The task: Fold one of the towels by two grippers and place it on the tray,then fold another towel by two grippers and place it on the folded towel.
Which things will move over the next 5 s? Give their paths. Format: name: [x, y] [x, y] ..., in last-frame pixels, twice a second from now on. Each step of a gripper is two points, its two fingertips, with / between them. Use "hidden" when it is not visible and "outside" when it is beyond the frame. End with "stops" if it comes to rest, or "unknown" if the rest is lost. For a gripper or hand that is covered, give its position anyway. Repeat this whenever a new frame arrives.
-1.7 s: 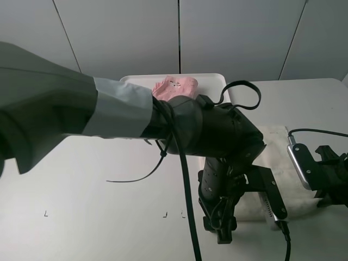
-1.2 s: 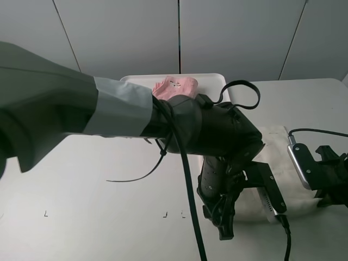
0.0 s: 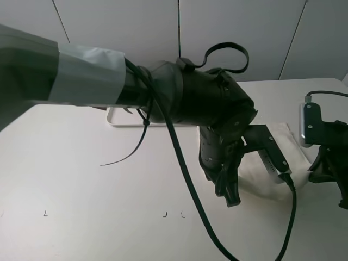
cream towel: [251, 161] [255, 151] [257, 144] [256, 145] stops
left gripper: [208, 179]/[210, 176] [206, 156]/[208, 154] [202, 137]/[207, 136] [192, 132]/[208, 136] [182, 127]/[208, 135] [175, 126]/[207, 133] [174, 141]/[206, 146] [174, 148]/[206, 151] stops
right gripper: [308, 170]/[309, 179] [306, 147]/[306, 154] [303, 129]/[305, 134] [294, 127]/[311, 129] [286, 124]/[317, 124] [281, 127]/[319, 127] [280, 134]/[317, 134] [280, 133]/[316, 132] [275, 139]/[310, 138] [274, 144]/[308, 143] [280, 146]/[291, 142]

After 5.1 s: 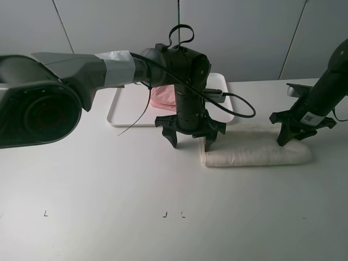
cream towel: [254, 146] [253, 144] [251, 142] [245, 142] [231, 143] [222, 144] [219, 144] [217, 144] stops
left gripper: [175, 148]/[206, 152] [175, 148]/[206, 152] [175, 148]/[206, 152] [174, 149]/[205, 153] [171, 149]/[202, 152] [171, 145]/[201, 148] [173, 139]/[203, 142] [168, 116]/[197, 115] [163, 104]/[191, 101] [161, 103]/[188, 98] [163, 103]/[190, 98]
right gripper: [281, 146]/[288, 142] [279, 137]/[286, 134] [273, 130]/[279, 127] [260, 127]/[266, 126] [239, 127]/[245, 127] [223, 128]/[229, 130] [214, 130]/[219, 132] [209, 123]/[218, 129] [213, 115]/[224, 127] [222, 113]/[231, 128] [222, 125]/[230, 134]

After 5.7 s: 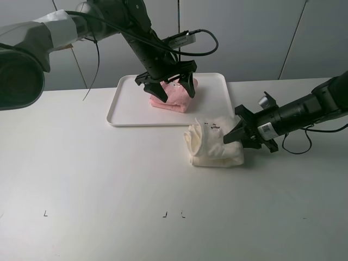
cream towel: [215, 142] [218, 124] [219, 94] [200, 57] [167, 51] [165, 65] [169, 74] [172, 81] stops
left gripper: [165, 102]/[193, 98] [154, 75]/[184, 73] [136, 70]/[168, 71] [115, 99]/[146, 101] [111, 116]/[140, 119] [112, 112]/[141, 115] [113, 109]/[142, 111] [113, 107]/[142, 108] [109, 107]/[133, 107] [78, 112]/[101, 111] [49, 116]/[74, 115]
right gripper: [223, 141]/[229, 144] [228, 120]/[233, 122] [229, 88]/[234, 90] [210, 50]/[214, 53] [177, 44]/[180, 48] [176, 57]/[182, 62] [180, 62]/[195, 68] [187, 67]/[210, 73] [211, 72]/[242, 70] [256, 90]/[288, 91] [293, 107]/[324, 112]

